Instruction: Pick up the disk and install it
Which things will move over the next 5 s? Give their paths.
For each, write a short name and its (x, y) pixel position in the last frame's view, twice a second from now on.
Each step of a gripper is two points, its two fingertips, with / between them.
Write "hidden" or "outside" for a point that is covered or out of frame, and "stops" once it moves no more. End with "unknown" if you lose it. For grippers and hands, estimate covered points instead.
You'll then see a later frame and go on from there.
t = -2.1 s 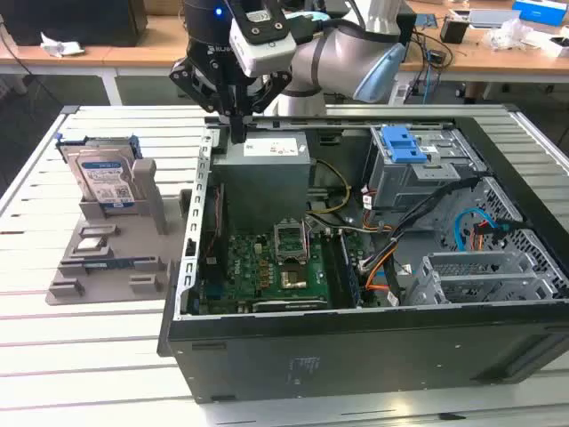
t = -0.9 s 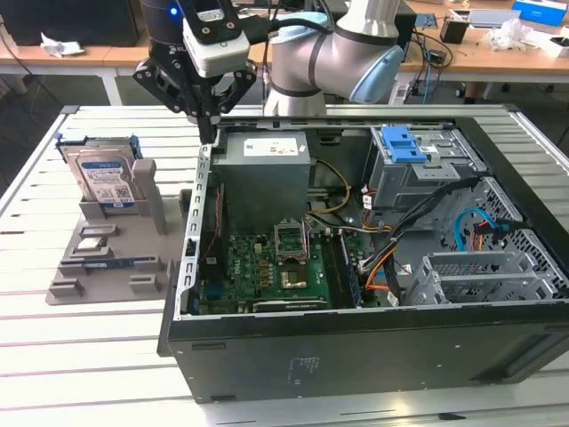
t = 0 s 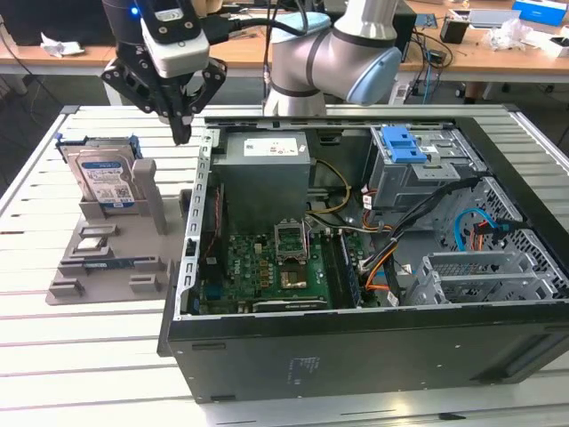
black two-finger robot gripper: (180, 143)/(184, 142) (171, 143)/(175, 142) (161, 143)/(165, 142) (148, 143)/(153, 142) (135, 143)/(140, 142) (122, 144)/(127, 143) (109, 144)/(114, 143) (91, 144)/(96, 143) (74, 143)/(78, 142) (62, 141)/(67, 140) (57, 140)/(61, 138)

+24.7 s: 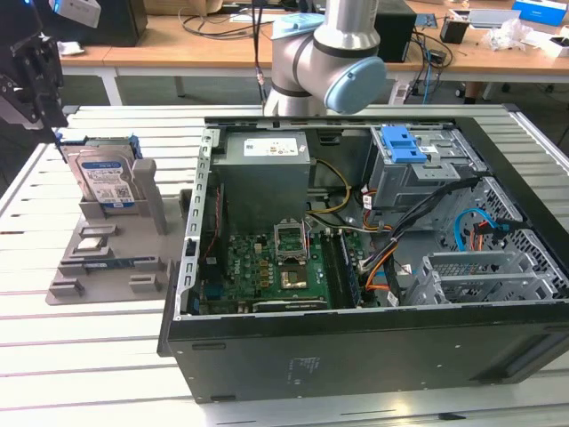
black two-finger robot gripper: (51, 141)/(61, 127) (52, 140)/(63, 125) (53, 138)/(64, 124) (54, 138)/(65, 123) (55, 137)/(66, 123) (56, 136)/(67, 122) (57, 135)/(68, 121) (59, 133)/(69, 119) (60, 132)/(71, 118) stops

